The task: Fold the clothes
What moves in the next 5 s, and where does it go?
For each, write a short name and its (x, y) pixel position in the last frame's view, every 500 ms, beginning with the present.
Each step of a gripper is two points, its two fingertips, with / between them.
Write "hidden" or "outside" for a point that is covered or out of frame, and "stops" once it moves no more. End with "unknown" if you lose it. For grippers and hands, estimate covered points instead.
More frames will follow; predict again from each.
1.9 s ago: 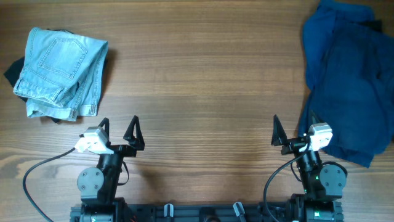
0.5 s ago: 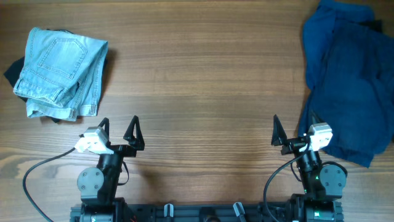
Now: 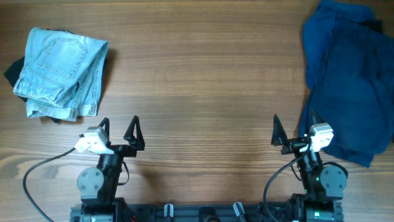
navy blue shorts: (353, 97) (353, 97) (353, 97) (353, 97) (353, 97) (348, 89) (206, 86) (202, 85) (202, 85) (212, 68) (219, 65)
robot's left gripper: (108, 118)/(136, 116) (118, 104)/(146, 109) (134, 65)/(161, 60) (148, 65)/(173, 62) (148, 67)/(173, 63) (148, 64)/(173, 60) (99, 57)/(125, 48) (98, 57)/(124, 47) (111, 59)/(137, 51) stops
robot's right gripper: (276, 115)/(309, 110) (283, 95)/(317, 86) (283, 29)/(313, 27) (349, 41)/(373, 58) (370, 69)/(373, 72) (357, 25)/(357, 25) (181, 51)/(190, 48) (212, 73)/(229, 71) (239, 105)/(239, 105) (247, 60)/(247, 60) (252, 32)/(267, 33)

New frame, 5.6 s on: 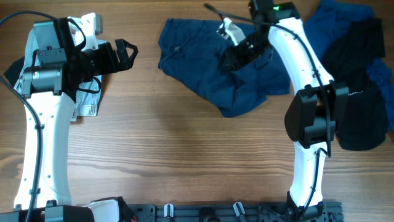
navy blue shorts: (228, 62) (224, 65) (204, 89) (203, 91) (203, 91) (207, 95) (205, 97) (204, 98) (204, 98) (204, 98) (202, 103)
robot's left gripper: (109, 55)/(137, 50) (66, 61)/(93, 48) (61, 63)/(88, 49) (76, 61)/(103, 49) (78, 63)/(105, 50) (78, 63)/(105, 51) (87, 60)/(113, 50) (132, 82)/(156, 79) (139, 84)/(158, 86) (145, 82)/(157, 84) (142, 93)/(142, 93)
robot's right gripper: (218, 68)/(223, 65) (181, 95)/(181, 95) (156, 118)/(168, 105) (193, 93)/(208, 94) (207, 96)/(208, 96) (235, 157)/(235, 157) (215, 105)/(237, 108) (227, 95)/(250, 95) (229, 94)/(252, 93) (229, 93)/(253, 92) (229, 89)/(253, 88)

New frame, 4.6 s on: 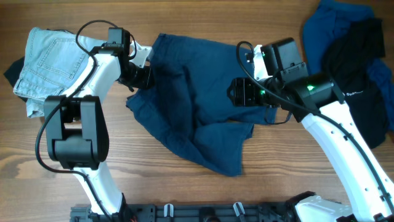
navy blue shorts: (204, 98) (202, 105) (201, 109) (201, 109) (202, 94) (203, 79) (201, 76) (195, 68) (192, 67) stops
robot's left gripper: (148, 82)/(154, 83) (135, 108)/(135, 108) (116, 128)/(130, 123) (108, 74)/(127, 67) (107, 73)/(128, 66) (111, 74)/(132, 67) (140, 71)/(140, 71) (142, 52)/(144, 52) (115, 46)/(140, 44) (118, 115)/(142, 108) (135, 118)/(135, 118)
robot's right gripper: (229, 92)/(253, 91) (229, 90)/(253, 88) (228, 87)/(252, 85) (228, 104)/(228, 104) (219, 78)/(219, 78) (221, 41)/(225, 40) (229, 36)/(254, 33) (232, 50)/(255, 48) (230, 49)/(255, 46) (240, 93)/(261, 92) (243, 105)/(261, 105)

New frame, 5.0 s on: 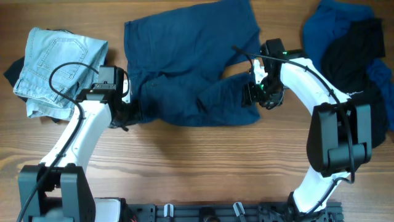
navy blue shorts: (192, 67) (193, 67) (194, 67) (194, 67) (194, 67) (192, 73) (188, 83) (185, 86) (185, 86) (187, 88) (190, 90)
robot's left gripper: (135, 118)/(135, 118) (134, 129)/(134, 129) (127, 124)/(141, 119) (128, 128)/(148, 122) (141, 122)/(149, 120) (144, 121)/(144, 121) (127, 150)/(134, 146) (124, 145)/(132, 140) stops
robot's right gripper: (243, 105)/(261, 105) (260, 114)/(260, 114) (274, 117)/(278, 118) (272, 115)/(279, 117) (272, 116)/(279, 117) (264, 112)/(267, 112) (287, 117)/(287, 117) (249, 82)/(258, 83) (264, 93)/(264, 93) (246, 89)/(246, 89) (279, 107)/(280, 107)

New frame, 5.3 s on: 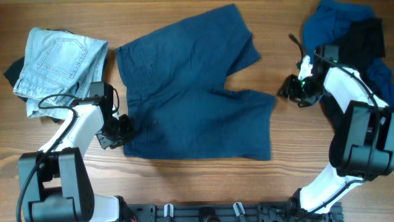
navy blue shorts: (191, 91) (191, 91) (191, 91) (191, 91) (192, 99) (192, 110) (186, 84) (185, 72) stops
robot's left gripper: (125, 143)/(131, 140) (110, 150)/(135, 131) (119, 165)/(136, 137) (124, 168)/(131, 144) (129, 140)/(129, 140) (125, 156)/(125, 156) (118, 107)/(118, 107) (116, 68)/(116, 67) (107, 65)/(119, 42) (124, 88)/(143, 73) (108, 76)/(131, 61)
robot's right gripper: (279, 93)/(290, 97) (281, 96)/(296, 102) (254, 142)/(272, 160) (252, 143)/(267, 160) (257, 152)/(257, 152) (274, 162)/(274, 162) (250, 83)/(250, 83) (242, 42)/(243, 43) (216, 32)/(239, 36) (234, 55)/(240, 54) (229, 66)/(229, 66)

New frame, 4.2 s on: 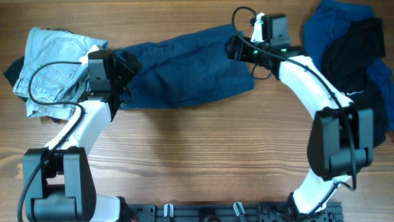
navy blue shorts: (185, 70) (185, 70) (187, 70) (196, 71) (202, 72) (205, 72) (206, 75) (211, 76) (205, 75) (192, 73) (197, 72)
robot's left gripper: (115, 75)/(134, 57) (113, 83)/(133, 69) (108, 81)/(132, 65) (114, 90)/(137, 75) (126, 80)/(145, 70) (144, 78)/(148, 77) (128, 78)/(128, 78) (209, 64)/(209, 64) (152, 59)/(153, 59) (135, 65)/(136, 65) (136, 65)/(136, 65)
robot's right gripper: (226, 47)/(251, 51) (235, 50)/(235, 50) (232, 67)/(232, 67) (250, 71)/(250, 71) (253, 73)/(253, 73) (253, 73)/(253, 73) (244, 78)/(244, 78) (243, 78)/(243, 78) (238, 80)/(243, 81) (237, 67)/(241, 68) (236, 73)/(236, 73)

